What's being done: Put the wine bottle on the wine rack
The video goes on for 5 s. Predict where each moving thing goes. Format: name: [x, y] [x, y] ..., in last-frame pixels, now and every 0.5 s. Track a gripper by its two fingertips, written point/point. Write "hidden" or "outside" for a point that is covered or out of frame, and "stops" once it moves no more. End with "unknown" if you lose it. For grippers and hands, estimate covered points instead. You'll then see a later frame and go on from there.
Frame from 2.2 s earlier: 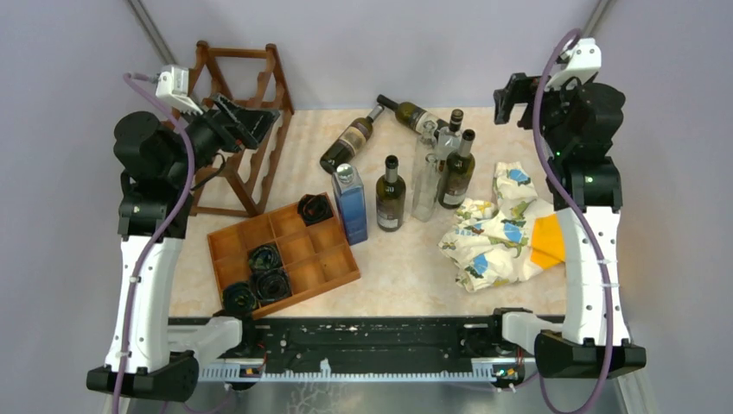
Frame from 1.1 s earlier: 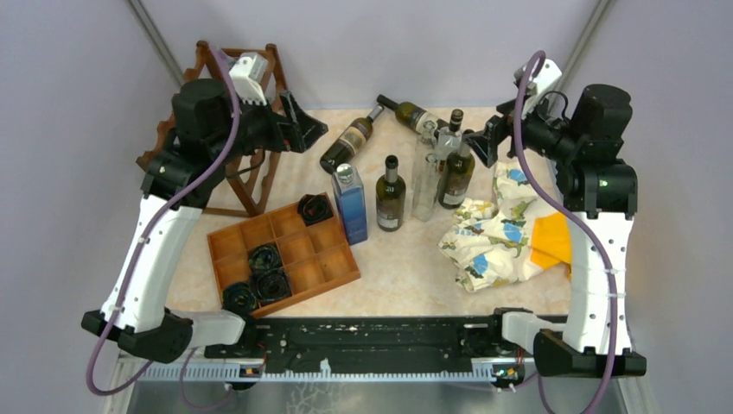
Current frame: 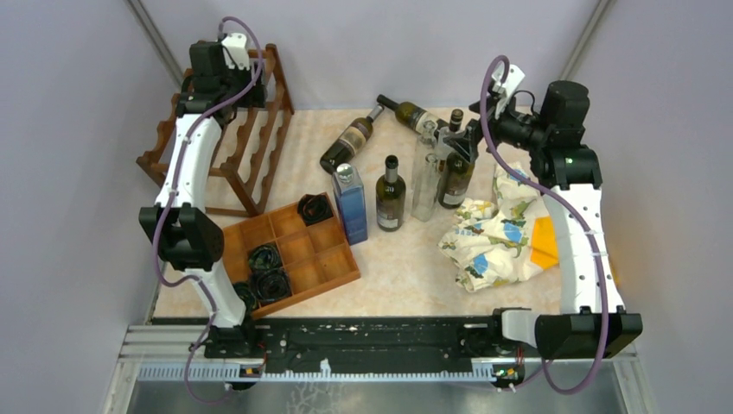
wooden wine rack: [222, 134] [222, 134] [224, 132] [225, 131] [236, 131] [251, 132] [266, 133] stops
dark wine bottle with brown label: [350, 141] [350, 141] [350, 141] [350, 141] [356, 144] [366, 150] [376, 155] [372, 153] stops
robot's left gripper: [239, 91]/[265, 94] [251, 94]/[270, 98] [255, 109]/[263, 111] [262, 114]/[267, 116] [273, 125]/[278, 128] [293, 134]/[296, 137] [274, 112]/[298, 127] [275, 112]/[297, 128] [331, 173]/[343, 205] [331, 197]/[345, 225] [344, 192]/[358, 216]
robot's right gripper: [445, 137]/[469, 107] [437, 132]/[460, 103] [435, 130]/[459, 103] [435, 131]/[458, 104] [434, 136]/[457, 110] [434, 137]/[457, 110] [434, 140]/[457, 113] [436, 157]/[456, 124] [433, 207]/[447, 170] [428, 224]/[439, 188] [424, 226]/[433, 190]

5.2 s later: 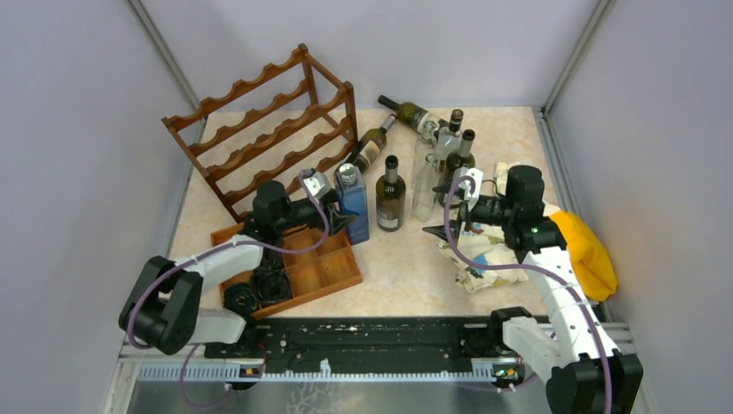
blue square glass bottle: [353, 205] [350, 198] [348, 192] [346, 186] [343, 185] [341, 182] [337, 179] [334, 176] [333, 175] stops
robot's left gripper: [349, 197]/[359, 216] [355, 201]/[361, 221] [338, 183]/[345, 207] [331, 179]/[335, 204] [333, 173]/[333, 198] [338, 171]/[336, 195] [340, 167]/[336, 190] [339, 165]/[334, 186] [337, 163]/[332, 184] [333, 166]/[329, 187] [330, 164]/[326, 184]

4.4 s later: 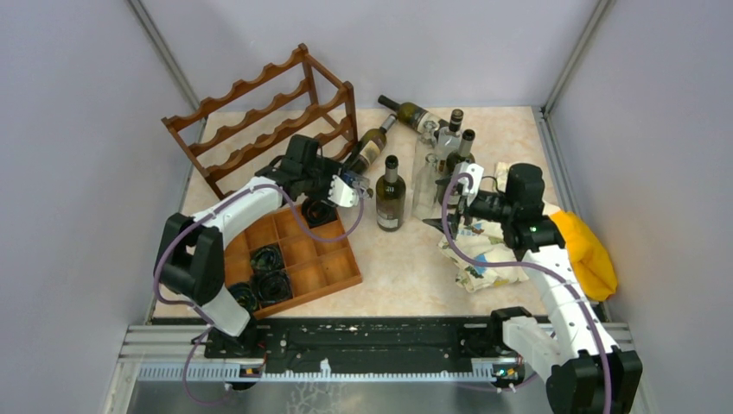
robot's left gripper: [334, 165]/[329, 186] [331, 166]/[327, 186] [321, 161]/[319, 182] [319, 161]/[320, 182] [314, 159]/[317, 183] [308, 155]/[319, 179] [332, 177]/[338, 182] [364, 215]/[366, 217] [364, 222]/[367, 223] [358, 206]/[361, 208] [349, 198]/[353, 200]

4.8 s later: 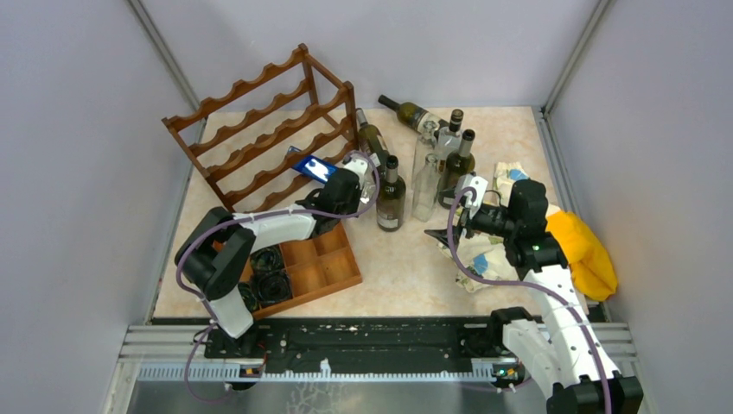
green wine bottle with white label: [391, 197] [391, 197] [391, 197] [391, 197] [391, 197] [388, 191] [383, 176] [380, 129] [398, 107] [401, 118] [403, 118]
robot's left gripper: [352, 198]/[355, 199] [345, 196]/[355, 198] [351, 179]/[371, 187] [336, 179]/[356, 188] [321, 175]/[344, 186] stops
robot's right gripper: [425, 228]/[439, 193] [425, 230]/[439, 194] [424, 226]/[440, 192] [399, 193]/[414, 160] [378, 172]/[394, 147] [382, 164]/[387, 156] [374, 137]/[379, 129] [373, 83]/[380, 76] [389, 69]/[397, 63] [391, 80]/[399, 75] [397, 84]/[405, 80]

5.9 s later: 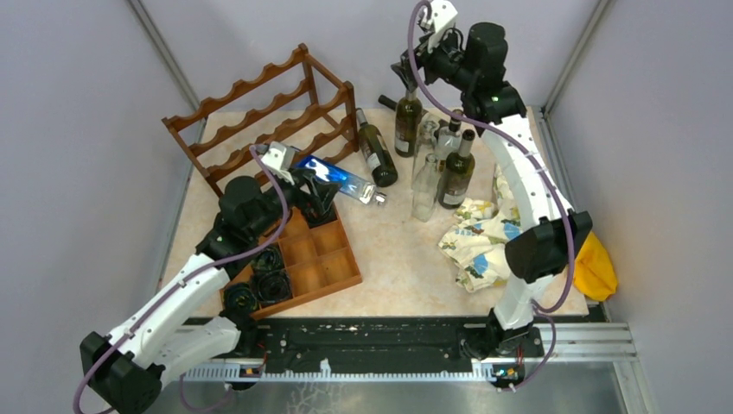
blue square glass bottle: [339, 180] [341, 180] [340, 180] [337, 180] [338, 180] [338, 180] [331, 176] [319, 171] [312, 166] [307, 161] [302, 157]
robot's left gripper: [316, 171]/[341, 182] [302, 148]/[332, 160] [275, 123]/[312, 135] [255, 125]/[295, 135] [263, 124]/[303, 135] [271, 124]/[310, 135] stops
robot's right gripper: [393, 65]/[419, 40] [393, 112]/[411, 69] [361, 208]/[362, 168] [363, 214]/[371, 191] [374, 206]/[382, 190] [375, 205]/[381, 194] [367, 204]/[373, 196] [350, 200]/[356, 193] [343, 198]/[349, 192] [331, 190]/[338, 185] [327, 190]/[334, 185]

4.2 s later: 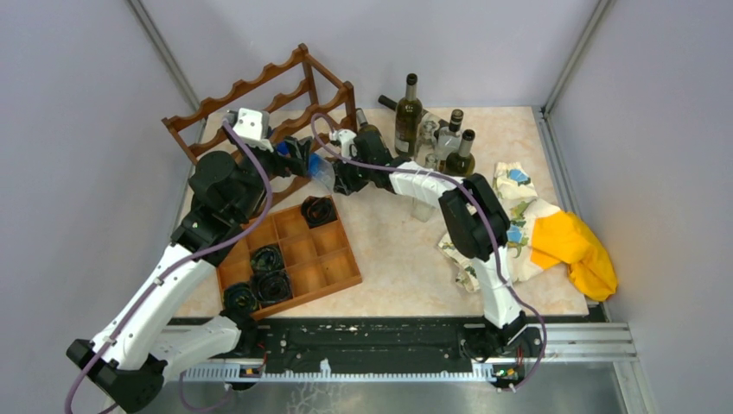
blue square glass bottle: [309, 164] [304, 159] [301, 156] [300, 154] [298, 152] [296, 149] stops
robot's right gripper: [336, 190]/[343, 184] [329, 192]/[336, 187] [324, 188]/[332, 183] [322, 191]/[330, 187] [318, 186]/[326, 182] [314, 182]/[322, 178] [312, 184]/[322, 179] [315, 196]/[329, 185] [326, 191]/[329, 189] stops

